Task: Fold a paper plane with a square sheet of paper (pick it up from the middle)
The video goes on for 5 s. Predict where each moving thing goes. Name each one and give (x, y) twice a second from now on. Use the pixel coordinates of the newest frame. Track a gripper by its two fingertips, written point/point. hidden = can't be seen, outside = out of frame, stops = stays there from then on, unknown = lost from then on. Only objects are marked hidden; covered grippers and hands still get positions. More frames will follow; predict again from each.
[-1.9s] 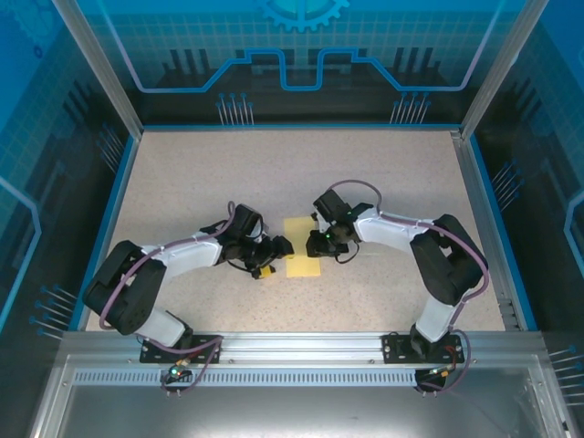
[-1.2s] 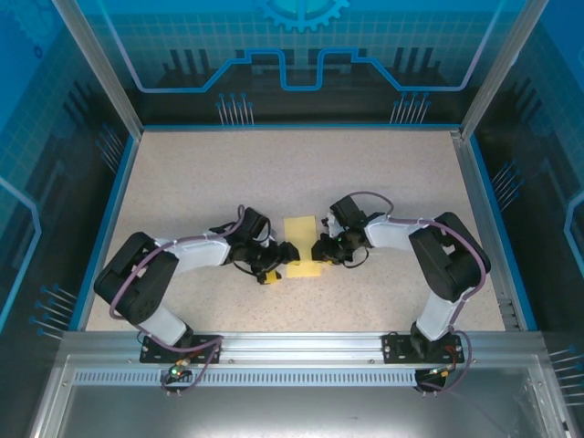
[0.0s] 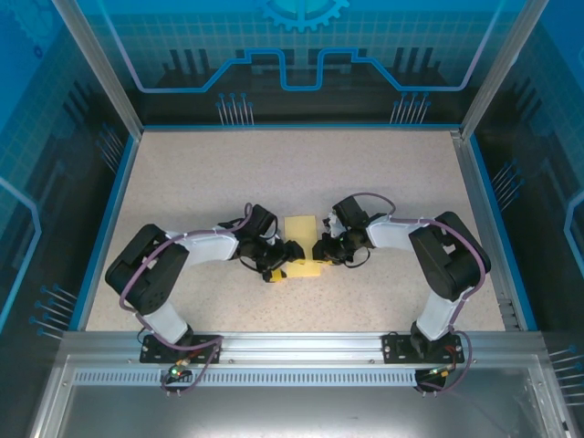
robot's left gripper: (286, 276)/(304, 263) (288, 272)/(307, 261) (286, 275)/(306, 265) (284, 275)/(304, 265) (284, 275)/(305, 265) (287, 276)/(306, 266) (285, 277)/(305, 268) (288, 275)/(309, 266) (290, 266)/(309, 260) (291, 265)/(296, 263) (283, 263)/(284, 263)

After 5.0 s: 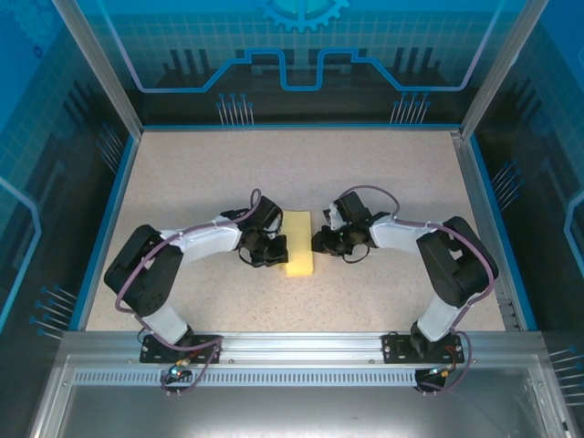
yellow folded paper: (297, 243) (293, 238) (291, 242) (290, 247) (289, 251) stops
robot's left gripper: (284, 263)/(284, 263) (280, 257)/(281, 257) (270, 228)/(272, 229) (285, 258)/(286, 258) (277, 267)/(278, 268) (276, 268)/(288, 268) (288, 264)/(302, 262) (292, 261)/(300, 259) stops
robot's right gripper: (312, 249)/(316, 250) (317, 228)/(325, 228) (328, 229)/(338, 230) (322, 235)/(331, 236) (298, 243)/(304, 244) (296, 247)/(301, 248) (296, 246)/(300, 247) (305, 241)/(313, 243) (303, 251)/(311, 252) (303, 256)/(307, 257) (304, 258)/(305, 258)

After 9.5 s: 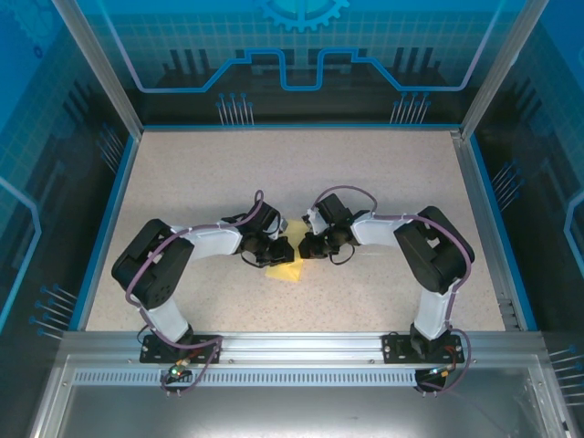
robot's left gripper: (289, 262)/(293, 261) (289, 260)/(292, 260) (288, 262)/(291, 262) (288, 262)/(290, 262) (287, 262)/(290, 262) (287, 262)/(290, 262) (284, 255)/(287, 254) (279, 253)/(282, 252) (272, 242)/(275, 241) (281, 249)/(283, 247) (277, 249)/(280, 248)

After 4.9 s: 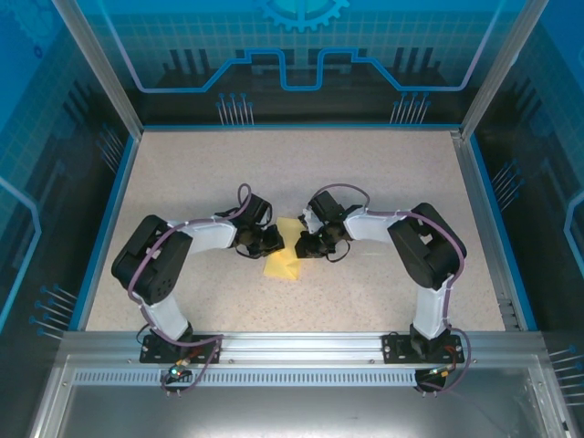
robot's right gripper: (298, 257)/(301, 257) (298, 257)/(301, 257) (298, 257)/(301, 257) (297, 256)/(299, 256) (290, 258)/(293, 258) (286, 267)/(288, 267) (286, 269)/(289, 269) (287, 270)/(289, 270) (293, 277)/(295, 277) (292, 269)/(294, 269) (293, 260)/(299, 260)

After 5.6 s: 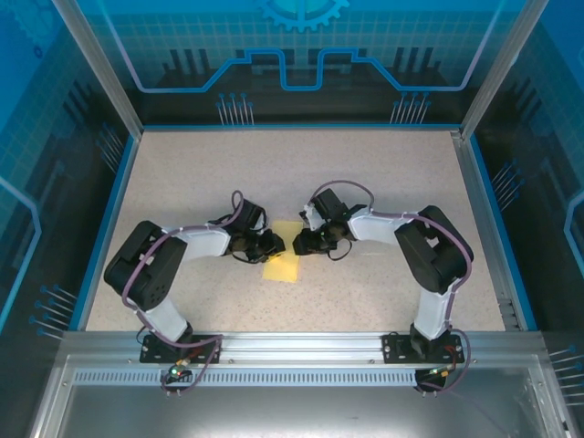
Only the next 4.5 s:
robot's left gripper: (279, 254)/(284, 251) (277, 252)/(283, 249) (277, 256)/(283, 252) (275, 260)/(282, 257) (274, 263)/(281, 259) (273, 265)/(280, 261) (273, 266)/(278, 263) (273, 266)/(278, 264) (278, 255)/(282, 253) (290, 272)/(293, 271)

